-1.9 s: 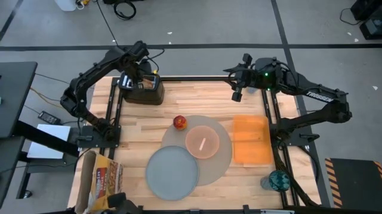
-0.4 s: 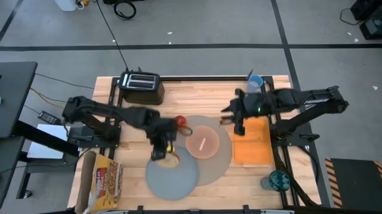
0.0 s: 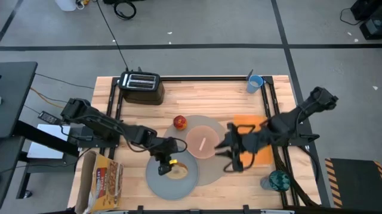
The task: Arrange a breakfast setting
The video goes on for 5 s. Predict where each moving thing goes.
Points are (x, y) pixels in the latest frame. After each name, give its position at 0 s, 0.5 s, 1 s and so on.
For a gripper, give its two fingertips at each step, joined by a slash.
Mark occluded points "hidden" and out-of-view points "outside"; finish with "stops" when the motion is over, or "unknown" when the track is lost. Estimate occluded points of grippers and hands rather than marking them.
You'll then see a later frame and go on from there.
bagel half: (177, 171) (173, 172) (169, 172) stops
yellow cereal box: (101, 182) (101, 182) (101, 182) (101, 182) (101, 182) (101, 182) (101, 182) (101, 182) (101, 183) (103, 183) (111, 176)
robot's left gripper: (172, 165)/(173, 166) (169, 166)/(169, 168) (165, 161)/(166, 165) (145, 188)/(146, 192) outside (76, 211)/(82, 213) (93, 171)/(99, 173) (88, 173)/(95, 174) (93, 171)/(100, 173) (101, 171)/(101, 171) (106, 164)/(106, 164)
robot's right gripper: (215, 156)/(215, 150) (205, 165)/(204, 159) (198, 149)/(198, 143) (197, 139)/(197, 131) (195, 137)/(196, 130) (190, 122)/(190, 112) (190, 114)/(190, 103) (190, 113)/(190, 102) (191, 117)/(190, 106) (193, 114)/(192, 103) (205, 102)/(205, 90)

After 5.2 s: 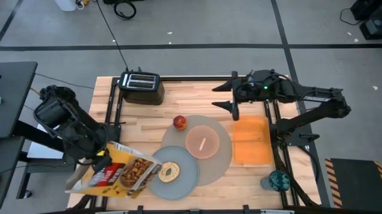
yellow cereal box: (116, 172) (133, 171) (147, 166) (155, 158) (162, 151) (163, 146) (167, 137) (167, 135) (167, 133) (166, 130) (167, 126)
robot's left gripper: (111, 166)/(111, 166) (122, 164)/(122, 164) (135, 159)/(135, 159) (138, 153)/(138, 153) (141, 146)/(141, 146) (144, 142)/(144, 142) (148, 134)/(148, 134) (150, 132)/(150, 132) (150, 131)/(150, 131) (147, 128)/(147, 128) (148, 124)/(148, 124)
robot's right gripper: (212, 103)/(213, 91) (214, 123)/(214, 111) (205, 146)/(201, 133) (201, 154)/(197, 142) (202, 154)/(196, 142) (201, 149)/(194, 138) (199, 137)/(193, 125) (199, 132)/(194, 123) (200, 135)/(194, 122) (197, 132)/(193, 121) (197, 125)/(193, 118)

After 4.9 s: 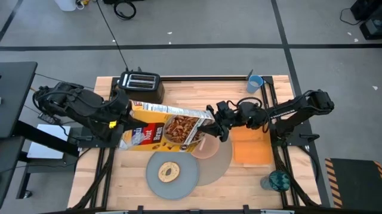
yellow cereal box: (167, 127) (167, 126) (168, 126) (170, 126) (181, 122) (203, 115) (215, 116) (224, 118) (232, 122) (232, 122) (227, 124)
robot's left gripper: (148, 125)/(148, 125) (149, 122)/(149, 122) (150, 121)/(149, 123) (140, 115)/(137, 121) (131, 110)/(127, 118) (134, 98)/(135, 106) (145, 104)/(148, 109) (151, 114)/(155, 118) (155, 119)/(160, 124) (157, 120)/(162, 125) (159, 119)/(164, 124)
robot's right gripper: (197, 127)/(193, 119) (197, 122)/(195, 117) (197, 122)/(195, 117) (199, 124)/(196, 119) (215, 118)/(212, 113) (234, 112)/(230, 107) (245, 112)/(242, 106) (249, 114)/(246, 108) (256, 117)/(254, 111) (257, 115)/(255, 109) (249, 117)/(246, 110)

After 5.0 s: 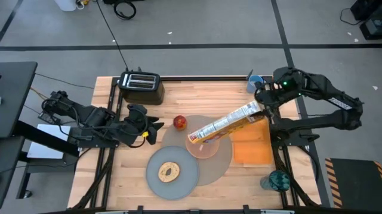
yellow cereal box: (227, 124) (221, 127) (218, 129) (218, 129) (218, 130) (218, 130) (217, 131) (215, 130) (216, 130) stops
robot's right gripper: (249, 117)/(246, 110) (243, 118)/(239, 111) (240, 120)/(236, 113) (239, 120)/(236, 114) (241, 121)/(237, 114) (241, 122)/(237, 115) (239, 120)/(236, 114) (237, 122)/(233, 116) (239, 121)/(235, 115) (241, 122)/(237, 116) (243, 121)/(239, 115)

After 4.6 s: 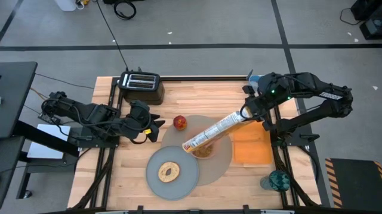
yellow cereal box: (218, 131) (219, 130) (221, 128) (222, 127) (222, 127) (222, 126) (225, 125) (228, 124) (235, 122) (229, 106) (220, 88)
robot's left gripper: (160, 117)/(165, 121) (161, 117)/(166, 121) (162, 117)/(167, 122) (163, 117)/(167, 121) (163, 117)/(168, 121) (163, 117)/(168, 121) (168, 115)/(172, 120) (172, 104)/(172, 112) (151, 97)/(153, 105) (169, 110)/(171, 117) (189, 97)/(192, 109)
robot's right gripper: (241, 121)/(238, 115) (243, 123)/(239, 116) (243, 119)/(240, 112) (246, 119)/(243, 113) (245, 120)/(242, 113) (245, 119)/(242, 113) (247, 119)/(244, 113) (248, 122)/(245, 115) (258, 118)/(257, 112) (286, 103)/(282, 97) (264, 91)/(261, 84)

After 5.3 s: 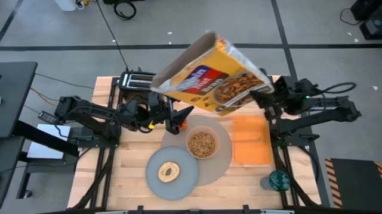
yellow cereal box: (215, 78) (207, 80) (202, 92) (177, 94) (166, 86) (183, 78) (199, 74) (199, 74) (197, 78) stops
robot's left gripper: (191, 93)/(193, 107) (193, 91)/(194, 108) (193, 102)/(193, 103) (165, 100)/(165, 100) (144, 94)/(145, 94) (186, 80)/(186, 80) (195, 78)/(195, 78) (190, 79)/(192, 82) (185, 82)/(190, 88) (182, 85)/(187, 91) (172, 87)/(177, 93)
robot's right gripper: (250, 89)/(247, 82) (239, 91)/(237, 84) (236, 97)/(233, 86) (253, 92)/(251, 76) (244, 92)/(244, 77) (236, 97)/(236, 82) (234, 108)/(232, 92) (227, 103)/(227, 88) (225, 107)/(225, 92) (225, 111)/(225, 95) (229, 113)/(229, 98)

